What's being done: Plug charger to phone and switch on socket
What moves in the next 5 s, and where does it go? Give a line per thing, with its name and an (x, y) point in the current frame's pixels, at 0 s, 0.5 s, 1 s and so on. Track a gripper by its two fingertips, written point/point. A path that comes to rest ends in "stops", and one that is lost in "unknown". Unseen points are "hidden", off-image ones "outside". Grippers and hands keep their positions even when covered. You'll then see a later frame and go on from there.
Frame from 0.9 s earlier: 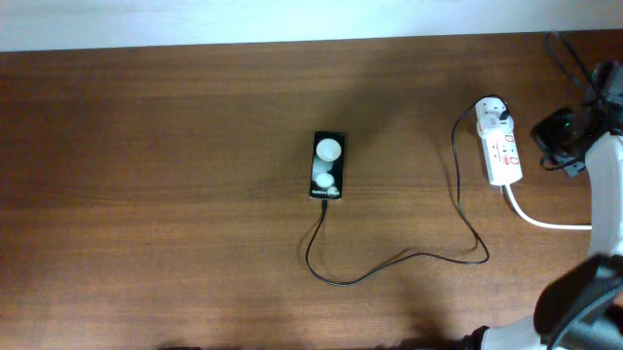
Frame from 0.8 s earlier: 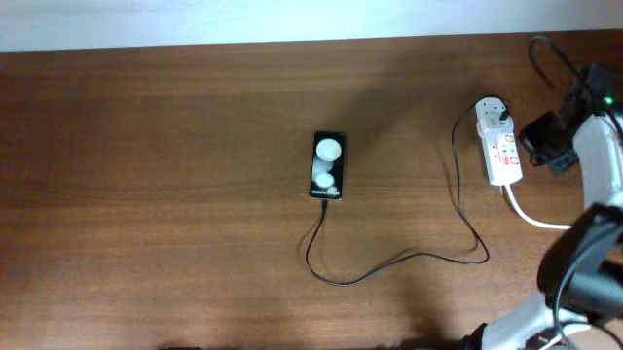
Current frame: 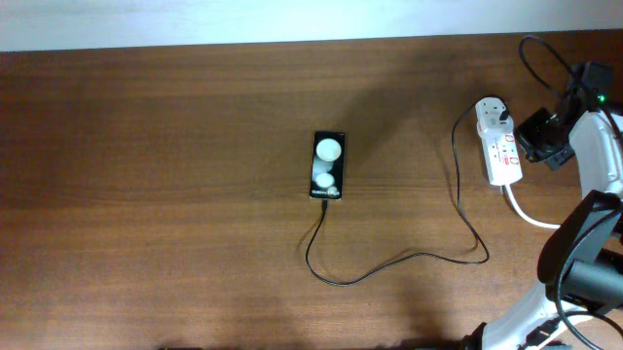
robot's left gripper: outside outside outside outside outside outside outside (151, 233)/(202, 226) (164, 224)/(211, 218) (168, 222)/(218, 220) (168, 222)/(218, 220)
robot's right gripper: (526, 147)/(526, 147) (513, 136)/(513, 137) (508, 135)/(509, 135) (505, 139)/(505, 139) (527, 179)/(527, 179) outside (584, 80)/(592, 86) (582, 85)/(590, 91) (585, 94)/(594, 99) (567, 111)/(577, 113) (534, 186)/(565, 185)

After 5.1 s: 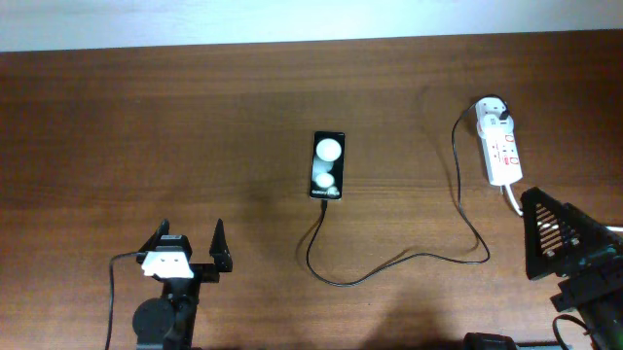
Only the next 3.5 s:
robot's right gripper: (527, 190)/(559, 203) (491, 105)/(523, 142) (494, 188)/(523, 207) (472, 196)/(523, 203) (446, 211)/(499, 207) stops

